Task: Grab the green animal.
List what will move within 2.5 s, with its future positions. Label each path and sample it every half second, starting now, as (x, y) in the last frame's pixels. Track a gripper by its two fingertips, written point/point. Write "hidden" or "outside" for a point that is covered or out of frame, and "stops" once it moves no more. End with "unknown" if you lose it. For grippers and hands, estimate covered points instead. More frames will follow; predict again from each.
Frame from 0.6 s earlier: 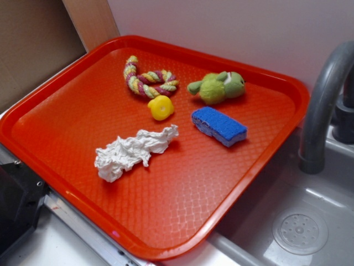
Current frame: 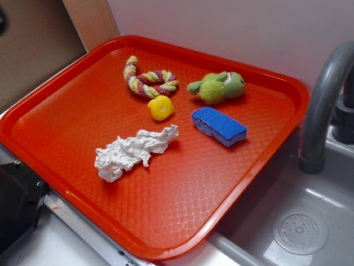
green plush animal: (218, 88) (218, 88) (218, 88) (218, 89) (219, 90) (219, 100)
blue sponge: (219, 126) (219, 126) (219, 126) (218, 129) (215, 132) (206, 142)
black robot gripper: outside outside (169, 76)/(149, 51) (202, 99)/(183, 69) (227, 119)/(210, 84) (221, 131)/(206, 101)

